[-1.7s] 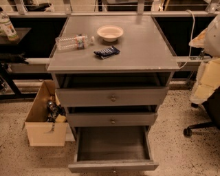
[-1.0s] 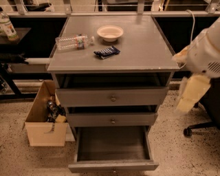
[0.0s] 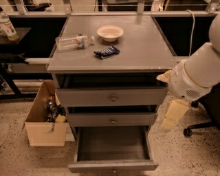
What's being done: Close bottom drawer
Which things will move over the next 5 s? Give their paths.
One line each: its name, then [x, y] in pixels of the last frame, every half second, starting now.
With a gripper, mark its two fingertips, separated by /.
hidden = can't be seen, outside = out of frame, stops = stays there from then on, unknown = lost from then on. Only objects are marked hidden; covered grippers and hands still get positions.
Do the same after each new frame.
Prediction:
white gripper with yellow fingers: [157, 78]/[163, 130] [141, 93]/[149, 140] [130, 107]/[139, 148] [126, 115]/[136, 155] [122, 126]/[133, 162] [120, 137]/[129, 169] [118, 149]/[125, 175] [117, 149]/[125, 175] [117, 158]/[123, 175] [118, 168]/[122, 175] [120, 172]/[122, 175]

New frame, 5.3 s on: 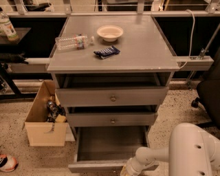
gray wooden drawer: [113, 149] [113, 149] [113, 149] [113, 147] [113, 145] [113, 143] [113, 143] [113, 142] [113, 142] [112, 137] [112, 135]
white gripper with yellow fingers: [121, 174]/[122, 175] [121, 174]/[122, 175] [120, 174]/[122, 175] [121, 171]/[123, 175] [121, 169]/[124, 175] [123, 167]/[125, 174] [126, 165]/[126, 167] [126, 164]/[126, 166] [126, 164]/[126, 166] [126, 154]/[131, 174] [126, 151]/[131, 175]

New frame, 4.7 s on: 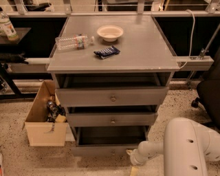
gray wooden drawer: [112, 135] [112, 135] [112, 135] [112, 135] [112, 135] [112, 134] [112, 134] [112, 129] [112, 126] stops
white gripper with yellow fingers: [126, 151]/[132, 175] [127, 152]/[131, 175] [127, 155]/[129, 167] [128, 154]/[129, 159] [128, 153]/[129, 156] [129, 153]/[129, 155] [129, 153]/[129, 155] [129, 144]/[132, 164] [129, 141]/[133, 163] [130, 143]/[132, 157] [130, 142]/[132, 155]

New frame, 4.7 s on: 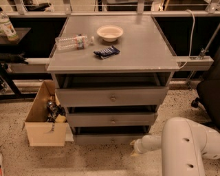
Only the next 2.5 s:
white gripper with yellow fingers: [130, 144]/[131, 155] [131, 142]/[132, 155] [131, 139]/[132, 155] [131, 136]/[133, 157] [132, 134]/[134, 159] [130, 135]/[134, 162]

